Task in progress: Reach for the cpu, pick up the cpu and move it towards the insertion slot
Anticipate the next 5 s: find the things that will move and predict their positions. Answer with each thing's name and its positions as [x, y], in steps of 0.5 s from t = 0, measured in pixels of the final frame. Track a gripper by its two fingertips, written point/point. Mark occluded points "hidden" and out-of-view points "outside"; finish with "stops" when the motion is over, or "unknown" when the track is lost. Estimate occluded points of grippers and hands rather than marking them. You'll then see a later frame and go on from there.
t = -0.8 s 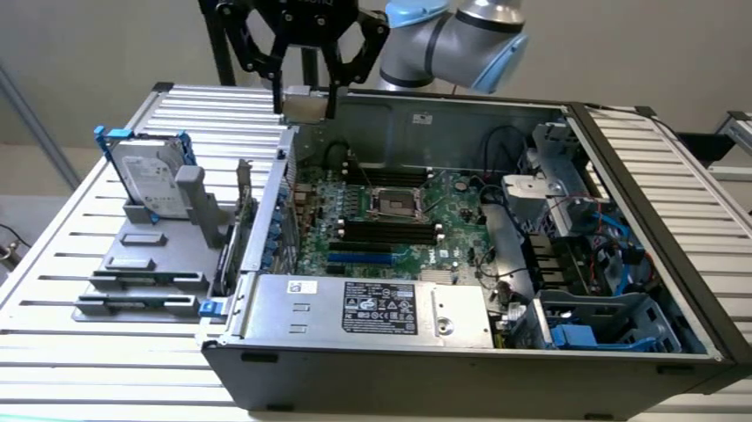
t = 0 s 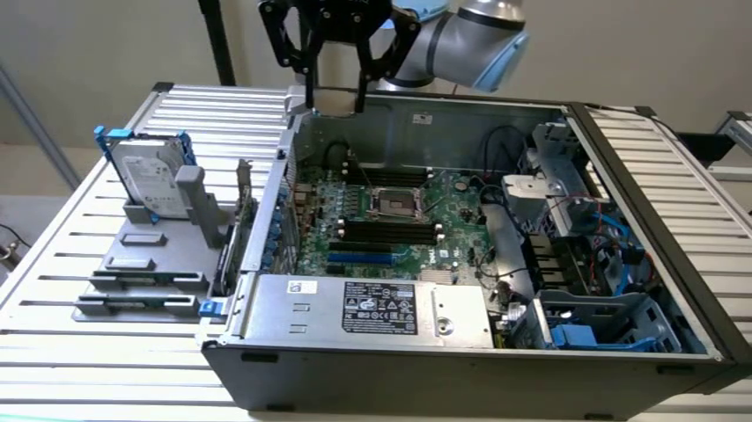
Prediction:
square CPU chip: [335, 103] [347, 99] [359, 95] [371, 95] [383, 96] [392, 95] [401, 95] [406, 94] [409, 94] stops
gripper: [367, 112]/[325, 108] [377, 106]/[336, 101] [387, 102]/[348, 98] [400, 103]/[362, 98] [411, 103]/[373, 99] [419, 102]/[382, 98] [426, 101]/[390, 97] [432, 101]/[395, 97] [435, 101]/[399, 97] stops

